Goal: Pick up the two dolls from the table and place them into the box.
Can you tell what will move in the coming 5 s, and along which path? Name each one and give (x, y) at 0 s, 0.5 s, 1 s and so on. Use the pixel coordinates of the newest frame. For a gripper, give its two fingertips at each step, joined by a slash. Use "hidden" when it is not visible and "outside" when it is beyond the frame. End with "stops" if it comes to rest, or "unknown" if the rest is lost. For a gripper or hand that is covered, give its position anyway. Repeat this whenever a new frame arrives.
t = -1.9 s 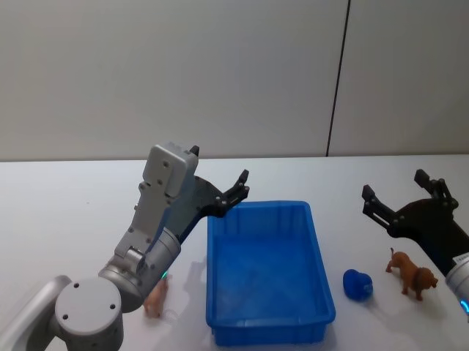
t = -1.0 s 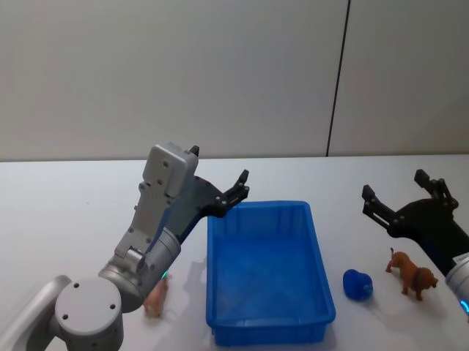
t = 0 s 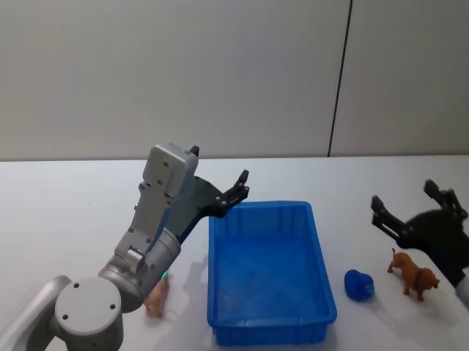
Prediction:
brown toy lion: (412, 273) (412, 273) (412, 273) (412, 273) (412, 273) (412, 273) (411, 273) (408, 267) (403, 250) (369, 240) (335, 230)
robot's right gripper: (375, 203)/(425, 187) (418, 265)/outside (429, 286)/outside (415, 295)/(461, 276) (401, 295)/(444, 277) (391, 291)/(433, 272) (394, 285)/(421, 273) (397, 282)/(416, 274) (399, 255)/(418, 246) (378, 215)/(398, 205) (329, 216)/(348, 204)

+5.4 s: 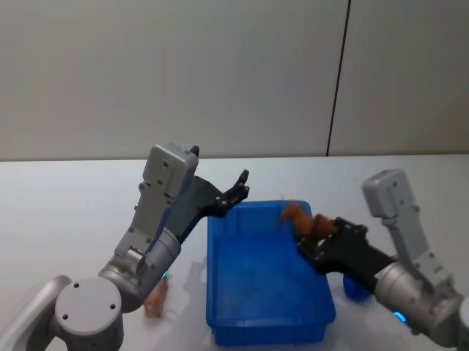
brown toy lion: (308, 222) (272, 267) (244, 303) stops
robot's right gripper: (296, 236)/(315, 224) (264, 265)/(299, 243) (272, 248)/(310, 225) (330, 225)/(370, 203) (368, 258)/(408, 237) (377, 301)/(415, 277) (359, 310)/(395, 285) (348, 311)/(383, 287) (340, 304)/(375, 280) (339, 297)/(365, 280) (343, 293)/(361, 281)

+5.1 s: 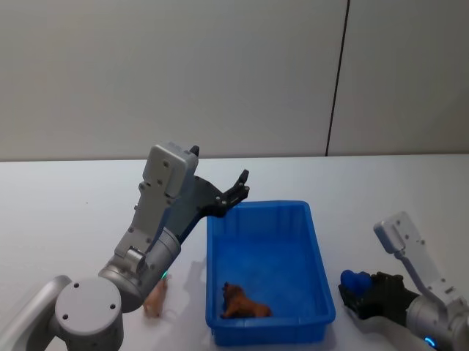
blue rubber toy: (356, 284) (352, 253) (325, 219) (295, 229) (283, 268) (275, 290) (270, 289) (266, 288) stops
robot's left gripper: (197, 148)/(244, 171) (197, 148)/(244, 171) (197, 148)/(244, 171) (197, 148)/(244, 171) (197, 148)/(244, 171) (197, 148)/(244, 171) (197, 148)/(244, 171) (187, 158)/(234, 181) (161, 197)/(207, 217) (145, 245)/(188, 262) (142, 264)/(183, 280)
robot's right gripper: (344, 292)/(361, 280) (339, 259)/(354, 250) (314, 227)/(325, 218) (280, 245)/(294, 230) (257, 274)/(284, 244) (274, 245)/(305, 215) (326, 210)/(363, 188) (392, 199)/(433, 189) (435, 200)/outside (449, 201)/outside (453, 202)/outside

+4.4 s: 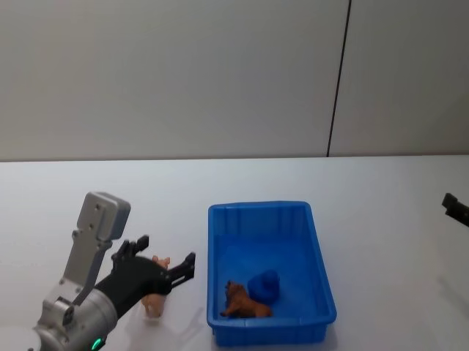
pink toy pig: (155, 287) (155, 287) (155, 287) (156, 287) (157, 282) (158, 262) (172, 213) (190, 174) (225, 177) (256, 188) (267, 227)
robot's left gripper: (147, 238)/(191, 255) (142, 262)/(184, 278) (140, 268)/(180, 283) (145, 272)/(175, 283) (152, 275)/(166, 280) (147, 255)/(162, 260) (149, 207)/(165, 211) (186, 157)/(201, 162) (229, 153)/(242, 157) (248, 176)/(262, 179) (245, 180)/(274, 187)

